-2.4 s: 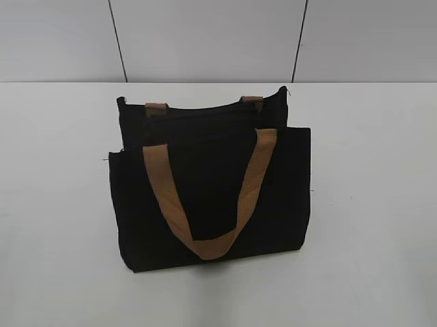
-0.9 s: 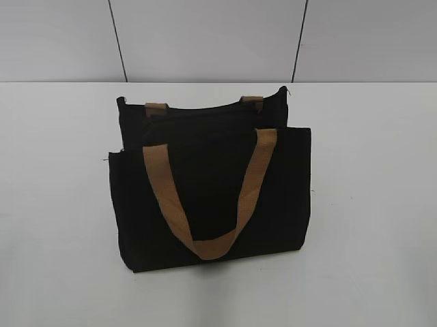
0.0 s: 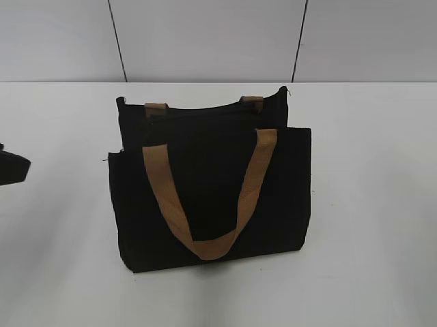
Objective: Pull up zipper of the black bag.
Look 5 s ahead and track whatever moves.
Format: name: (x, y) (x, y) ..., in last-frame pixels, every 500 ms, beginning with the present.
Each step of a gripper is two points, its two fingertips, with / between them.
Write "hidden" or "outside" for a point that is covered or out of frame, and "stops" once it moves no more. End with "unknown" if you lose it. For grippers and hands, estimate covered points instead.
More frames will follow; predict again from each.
metal zipper pull: hidden hidden hidden hidden hidden hidden (101, 136) (91, 125) (101, 133) (106, 141) (105, 142)
robot's left gripper: (5, 152)/(26, 169) (72, 169)/(82, 186) (109, 183)/(114, 202) (119, 179)/(125, 199) (138, 193)/(143, 212) (140, 202)/(143, 210) (136, 183)/(137, 187) (110, 146)/(111, 147) (98, 134)/(98, 135) (93, 128)/(93, 129) (76, 111)/(76, 112)
robot's right gripper: outside outside outside outside outside outside outside (432, 22)/outside (216, 76)/(243, 71) (108, 102)/(141, 99) (76, 135)/(112, 131)

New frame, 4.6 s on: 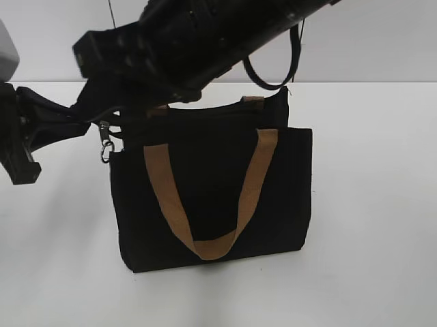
metal zipper pull: (106, 142) (104, 142) (102, 142) (101, 139) (105, 139) (111, 139) (115, 140) hidden hidden (162, 104) (220, 103)
robot's left gripper: (88, 124)/(89, 124) (71, 104)/(72, 105) (63, 104)/(63, 105) (62, 101)/(62, 102) (61, 100)/(61, 101) (57, 93)/(58, 94) (60, 95)/(60, 95) (59, 94)/(60, 95) (54, 109)/(54, 109) (49, 139)/(50, 140) (36, 142)/(37, 142)
robot's right gripper: (86, 108)/(121, 104) (77, 131)/(112, 128) (80, 145)/(114, 144) (82, 135)/(115, 135) (82, 133)/(115, 133) (91, 146)/(122, 144) (93, 144)/(123, 142) (108, 145)/(110, 145) (104, 133)/(104, 133) (157, 134)/(157, 134) (224, 130)/(224, 130)

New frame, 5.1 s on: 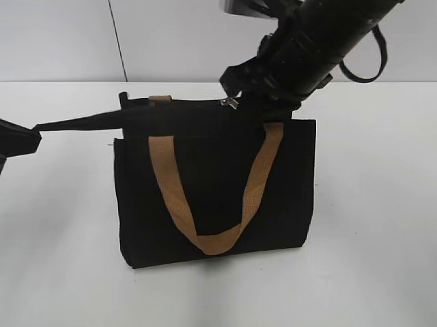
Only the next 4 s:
black tote bag with brown handles: (213, 178) (228, 176) (229, 182) stops
metal zipper pull: (231, 103) (284, 95) (279, 114) stops
robot's left gripper: (36, 142)/(37, 142) (42, 146)/(42, 147) (34, 136)/(48, 144) outside outside outside outside outside outside
robot's right gripper: (235, 128)/(235, 128) (299, 114)/(299, 114) (307, 90)/(330, 82) (413, 56)/outside outside outside outside stops

